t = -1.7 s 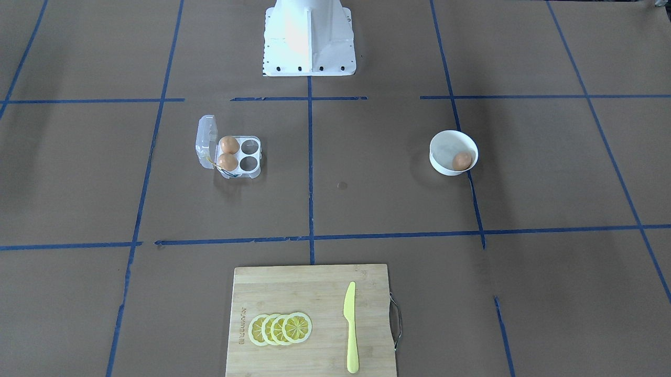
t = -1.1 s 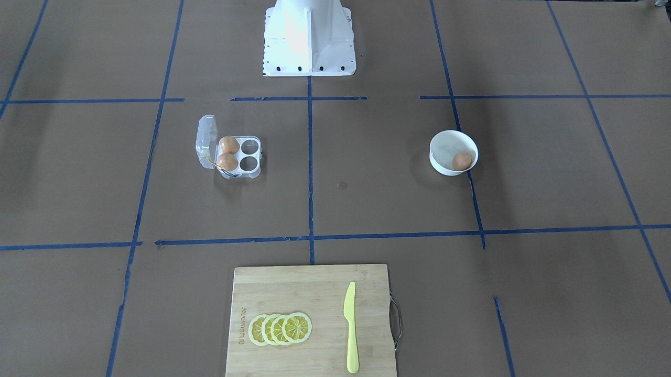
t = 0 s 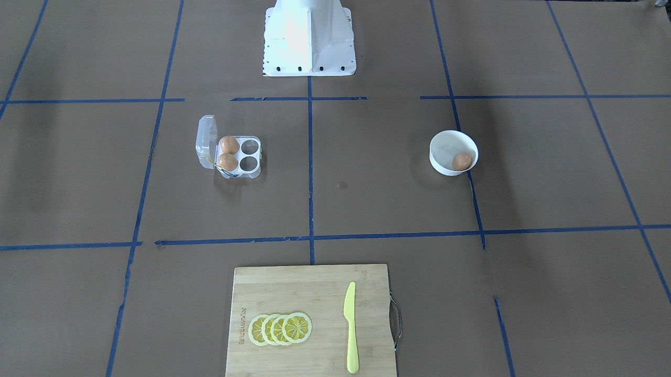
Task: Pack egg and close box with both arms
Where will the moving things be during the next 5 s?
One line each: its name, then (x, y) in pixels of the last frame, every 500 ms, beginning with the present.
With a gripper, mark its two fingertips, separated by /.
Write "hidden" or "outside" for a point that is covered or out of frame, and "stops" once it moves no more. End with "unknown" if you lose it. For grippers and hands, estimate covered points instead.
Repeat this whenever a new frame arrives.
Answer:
robot's left gripper: outside outside (645, 174)/(602, 154) (551, 164)/(515, 151) (494, 157)/(468, 148) (473, 160)/(449, 152) (464, 155)/(442, 148) (466, 156)/(444, 148) (468, 156)/(445, 149) stops

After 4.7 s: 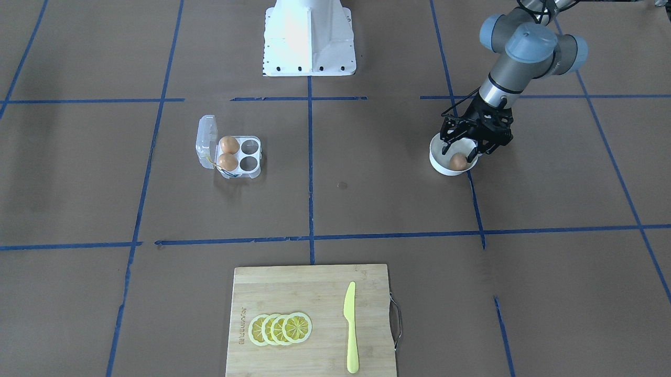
brown egg: (458, 161) (456, 162) (455, 163) (454, 163) (454, 161) (454, 160) (441, 156) (420, 149) (362, 140) (313, 134) (276, 135)
robot's left gripper: (468, 160)/(444, 153) (467, 164)/(443, 157) (463, 169)/(441, 162) (463, 169)/(441, 162) (462, 168)/(441, 162) (460, 166)/(444, 161) (466, 152)/(449, 145) (430, 160)/(412, 149) (369, 157)/(353, 142) (311, 136)/(298, 119) (262, 138)/(253, 122)

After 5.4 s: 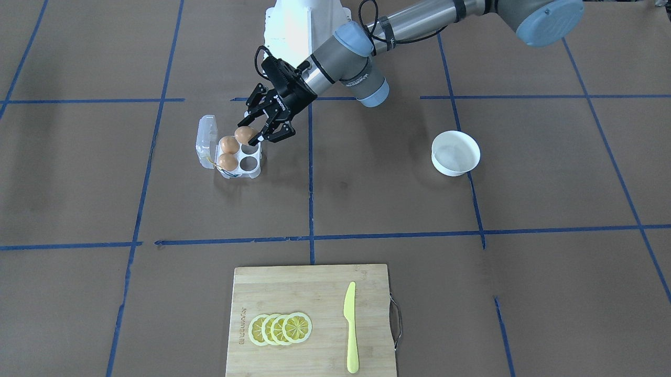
robot's left gripper: (250, 144)/(241, 129) (249, 148)/(241, 133) (247, 149)/(238, 134) (246, 149)/(238, 134) (246, 149)/(238, 134) (248, 150)/(237, 131) (252, 152)/(235, 123) (274, 157)/(254, 128) (389, 178)/(358, 152) (538, 192)/(494, 173) (657, 168)/(612, 159)

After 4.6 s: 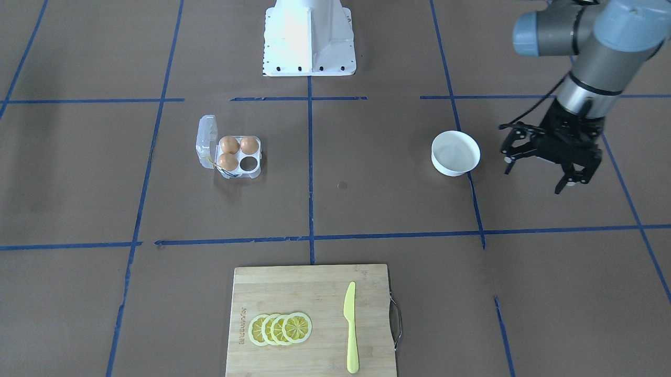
robot's left gripper: (557, 190)/(512, 172) outside/(628, 157) outside outside outside stops
robot's right gripper: outside outside outside (73, 136)/(31, 142) (182, 136)/(147, 143) (235, 133)/(201, 142) (217, 148)/(180, 153) (120, 168)/(74, 174) outside outside outside

